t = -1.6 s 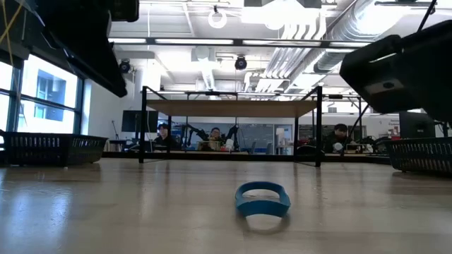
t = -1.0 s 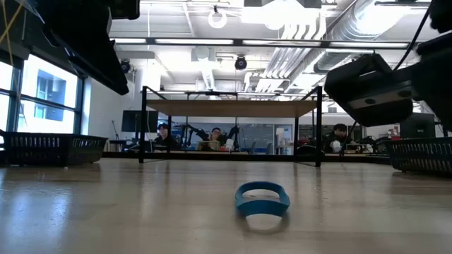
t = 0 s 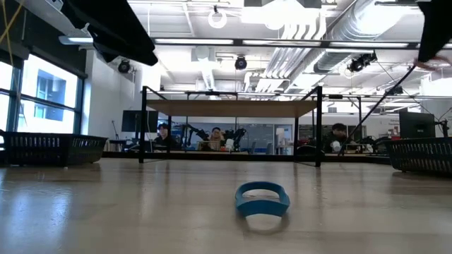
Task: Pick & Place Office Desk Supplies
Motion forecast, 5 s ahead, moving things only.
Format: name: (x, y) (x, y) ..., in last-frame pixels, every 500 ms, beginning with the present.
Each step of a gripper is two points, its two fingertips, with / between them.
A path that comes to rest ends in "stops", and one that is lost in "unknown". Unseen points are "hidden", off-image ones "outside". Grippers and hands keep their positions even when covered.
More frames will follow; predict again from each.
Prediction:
red rubber band: (434, 63) (438, 105) (441, 127) hidden hidden hidden hidden hidden hidden hidden hidden
robot's left gripper: (155, 62)/(153, 51) (155, 83)/(153, 74) (163, 98)/(162, 92) (167, 94)/(166, 87) (177, 77)/(176, 66) (176, 67)/(162, 46) (240, 97)/(226, 83) (248, 155)/(248, 152) (255, 159)/(252, 164) (257, 176)/(254, 186) (250, 199)/(250, 206)
robot's right gripper: (417, 63)/(417, 63) outside (451, 122)/outside (428, 104)/(436, 96) (361, 35)/(367, 43) (351, 9)/(353, 25) (347, 4)/(346, 21) outside/(345, 16) outside/(343, 12) outside/(344, 12) (347, 1)/(342, 22)

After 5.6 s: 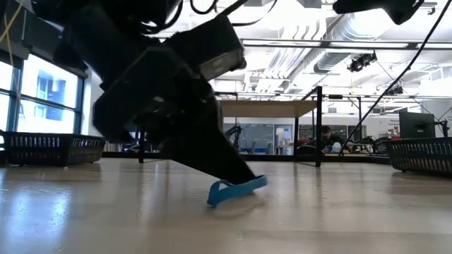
blue rubber band: (237, 190) (227, 106) (242, 16) (222, 4) (210, 11) (201, 8) (211, 35) (197, 27) (223, 47) (287, 64) (387, 87)
robot's left gripper: (244, 196)/(244, 196) (237, 107)/(237, 107) (251, 11)/(251, 11) outside (219, 1)/(219, 1) outside (219, 17)/(219, 17) (219, 18)/(219, 18) (217, 13)/(217, 14) outside outside
robot's right gripper: outside/(337, 10) outside/(329, 10) (255, 0)/(256, 25) (238, 29)/(235, 59) (216, 36)/(221, 55) (200, 3)/(211, 48) outside/(201, 42) (192, 7)/(199, 32) (201, 37)/(201, 37) (257, 61)/(257, 61) (373, 87)/(373, 87)

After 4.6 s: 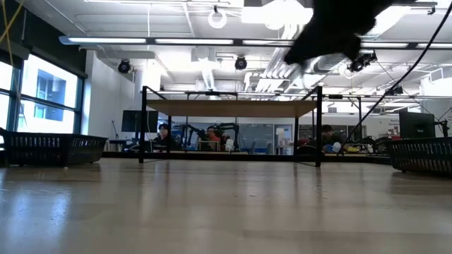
blue rubber band: (300, 68) (408, 92) hidden hidden hidden hidden hidden hidden hidden hidden hidden
black plastic basket: (427, 155) (427, 155) (427, 155) (427, 155) (427, 155) (427, 155) (427, 155) (427, 155) (427, 155) (432, 156) (435, 140)
robot's left gripper: outside outside (72, 4)/outside (68, 8)/outside (65, 20)/outside (61, 30)/outside (59, 29)/outside (58, 31)/outside (58, 31)/outside (58, 31)/outside (52, 29)/outside
robot's right gripper: (282, 64)/(282, 64) (392, 92)/(392, 92) (413, 132)/(413, 132) (410, 135)/(416, 132) (396, 118)/(404, 115) (406, 103)/(407, 110) (447, 105)/(444, 111) outside outside outside outside

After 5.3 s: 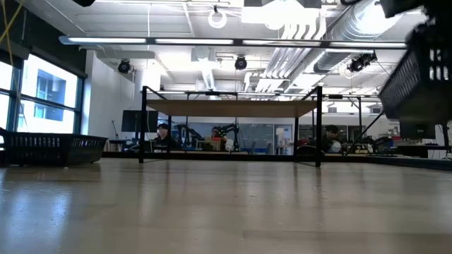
black plastic basket: (424, 83) (359, 40) (282, 57) (287, 78) (289, 87) stops
robot's left gripper: outside outside outside outside outside outside (50, 12)/outside outside outside outside outside
robot's right gripper: outside (365, 42)/(365, 42) (282, 58)/(282, 58) (285, 90)/(285, 90) (287, 90)/(287, 90) (285, 86)/(285, 85) (287, 45)/(287, 44) outside outside outside outside

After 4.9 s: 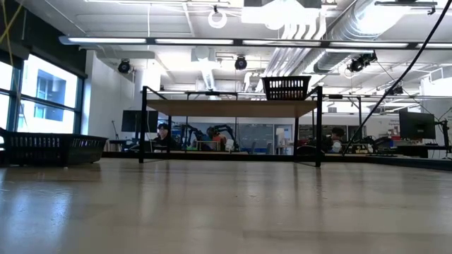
black plastic basket: hidden hidden hidden hidden hidden (37, 47) (112, 26) (165, 36) (206, 55) (227, 66) (229, 75)
robot's left gripper: outside outside outside outside outside outside outside (165, 39)/(165, 39) (204, 63)/(204, 63) (221, 69)/(221, 69) (228, 81)/(228, 81)

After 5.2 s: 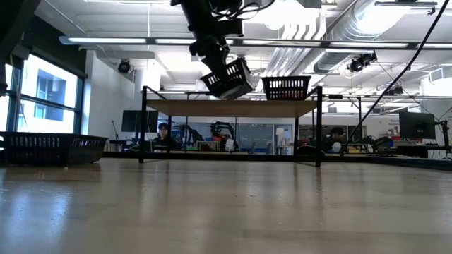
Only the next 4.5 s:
robot's left gripper: (226, 83)/(226, 83) (226, 89)/(225, 89) (231, 87)/(230, 87) (240, 79)/(240, 80) (187, 50)/(185, 49) (131, 18)/(128, 15) (59, 58)/(53, 56) (41, 73)/(37, 72) (42, 84)/(35, 83) (36, 112)/(13, 114)

